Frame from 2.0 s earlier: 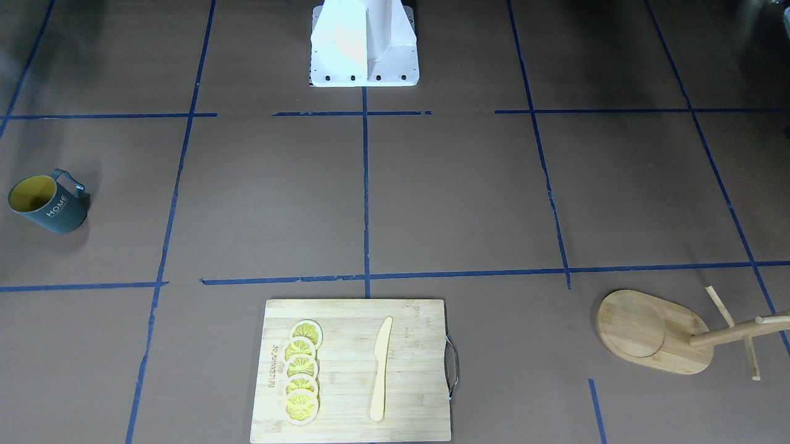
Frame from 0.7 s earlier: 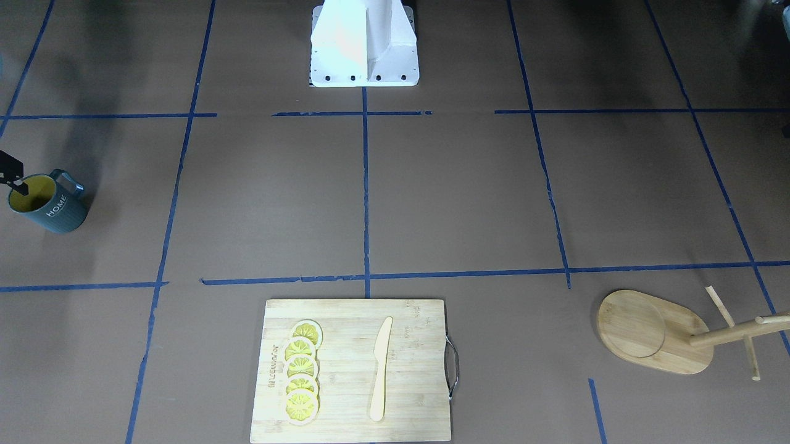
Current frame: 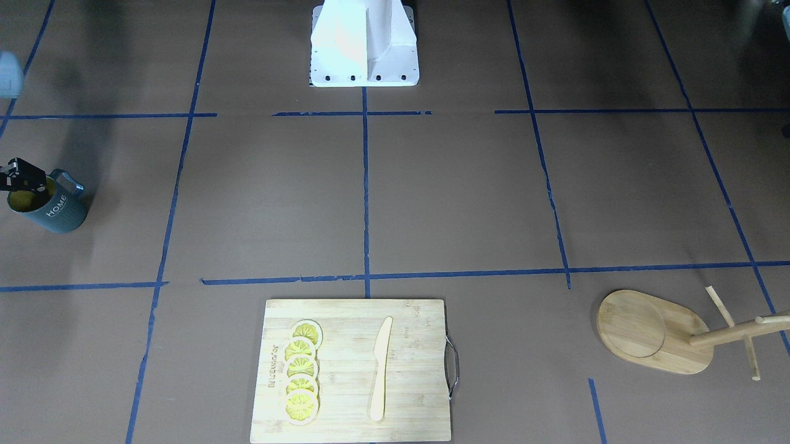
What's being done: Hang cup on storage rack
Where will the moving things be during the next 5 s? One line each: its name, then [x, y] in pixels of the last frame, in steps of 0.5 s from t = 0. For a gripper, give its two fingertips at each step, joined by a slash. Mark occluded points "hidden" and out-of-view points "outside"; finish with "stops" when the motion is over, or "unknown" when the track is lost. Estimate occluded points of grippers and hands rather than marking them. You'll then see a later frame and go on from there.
blue mug with yellow interior: [49, 202] [49, 202] [71, 206] [95, 210] [158, 206] [246, 195] [333, 185] [374, 181] stops
robot's right gripper: [41, 194]/outside [49, 195]/[2, 209] [43, 205]/[24, 211] [54, 212]/[51, 212] [156, 213]/[154, 213] [266, 194]/[263, 194] [339, 182]/[337, 182] [354, 179]/[350, 178] [368, 179]/[334, 173] [324, 194]/[273, 190] [151, 237]/[90, 243]

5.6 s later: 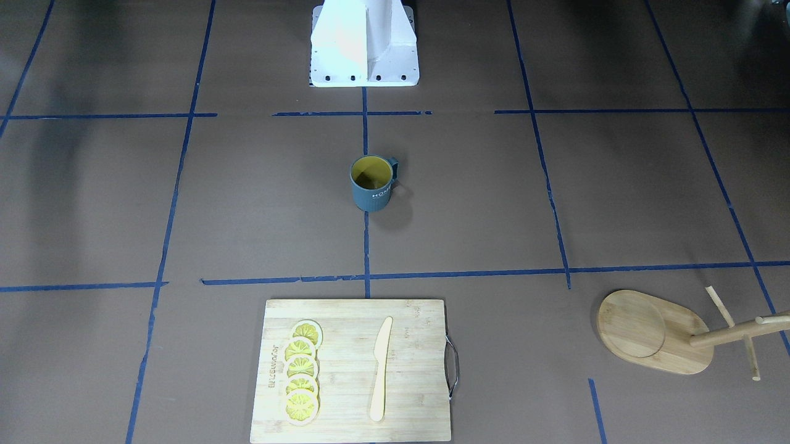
blue mug with yellow interior: [373, 183] [373, 183] [373, 183] [373, 183] [373, 183] [372, 182] [366, 182] [361, 182] [356, 177] [358, 173] [388, 193]
robot's left gripper: outside outside/[742, 159] [636, 196]/[597, 160] [509, 194]/[477, 161] [432, 170]/[404, 142] [403, 179]/[377, 152] [393, 183]/[369, 157] [381, 179]/[369, 167] [373, 171]/[366, 164] [369, 161]/[361, 154] [388, 174]/[383, 168]

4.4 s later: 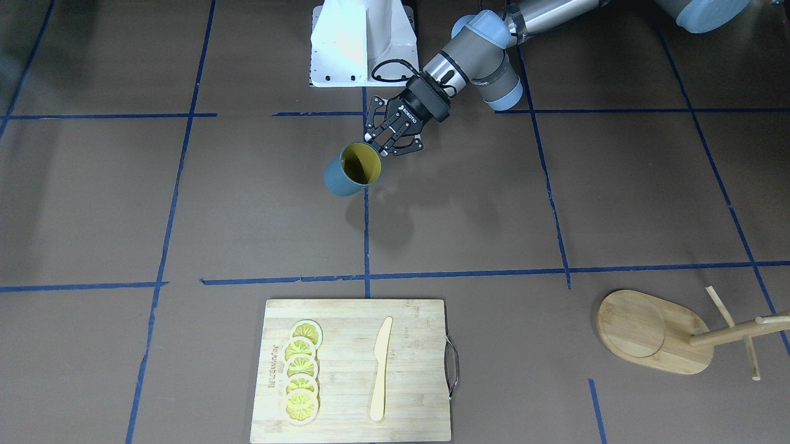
blue mug with yellow interior: [353, 169] [372, 184] [471, 233] [582, 286] [638, 298] [688, 305] [738, 313] [753, 312] [757, 313] [757, 321] [757, 329]
robot's left gripper: [368, 161]/[361, 154] [378, 166]/[372, 160] [441, 204]/[443, 200] [564, 251]/[576, 251] [642, 272]/[658, 274] [712, 283]/[730, 285] [734, 281]/[753, 283] [744, 276]/[761, 278] [744, 278]/[761, 280] [725, 275]/[781, 280] [723, 260]/outside

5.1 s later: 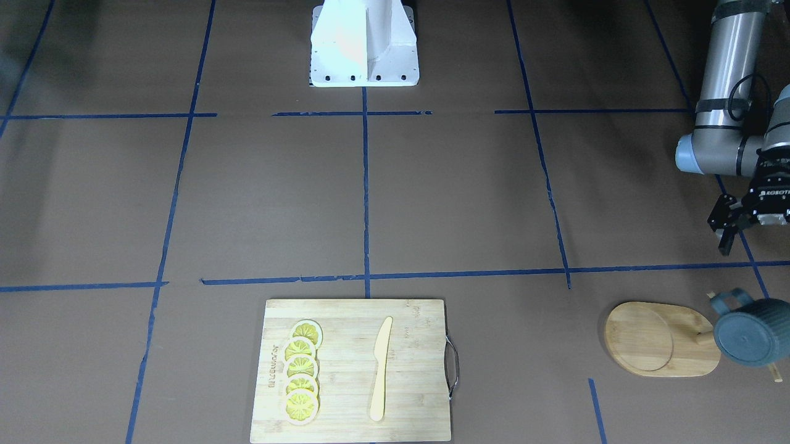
robot's left gripper: [724, 255]/outside [733, 182]/outside [731, 162]/[754, 131] [758, 177]/[735, 147] outside/[779, 178] outside outside outside outside outside outside

